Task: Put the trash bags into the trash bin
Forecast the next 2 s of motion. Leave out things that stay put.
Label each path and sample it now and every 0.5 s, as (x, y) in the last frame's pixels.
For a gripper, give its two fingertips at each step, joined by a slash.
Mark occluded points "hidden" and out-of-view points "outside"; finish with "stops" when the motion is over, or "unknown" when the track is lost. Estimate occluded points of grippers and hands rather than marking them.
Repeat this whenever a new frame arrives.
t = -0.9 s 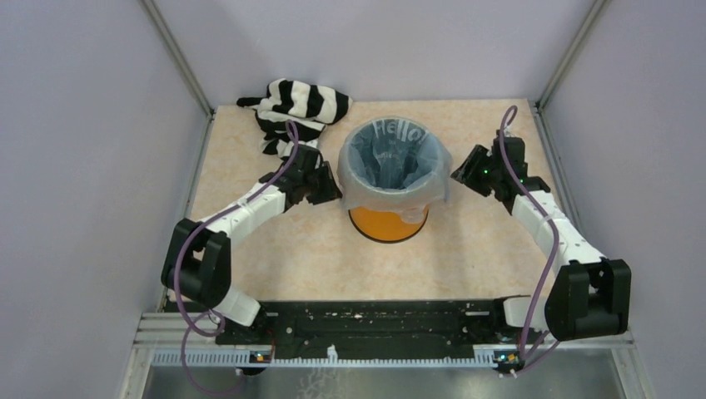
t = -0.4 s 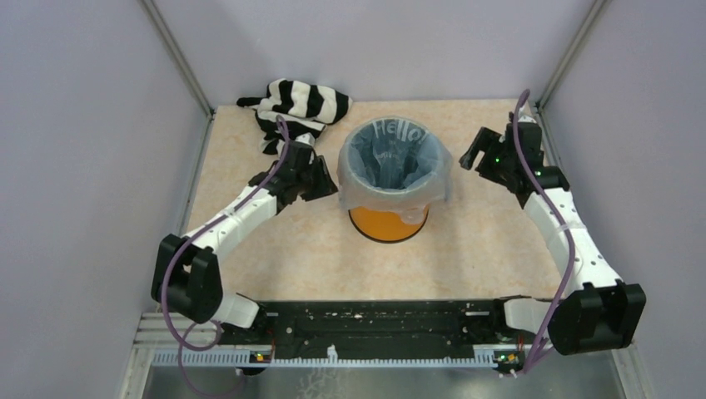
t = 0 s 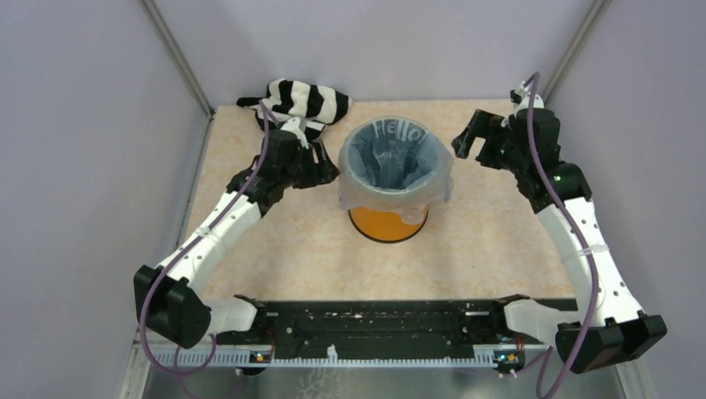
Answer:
robot's left gripper: (318, 176)/(338, 172) (307, 164)/(335, 164) (301, 171)/(329, 174) stops
robot's right gripper: (455, 141)/(488, 149) (463, 144)/(495, 149) (466, 152)/(498, 158) stops

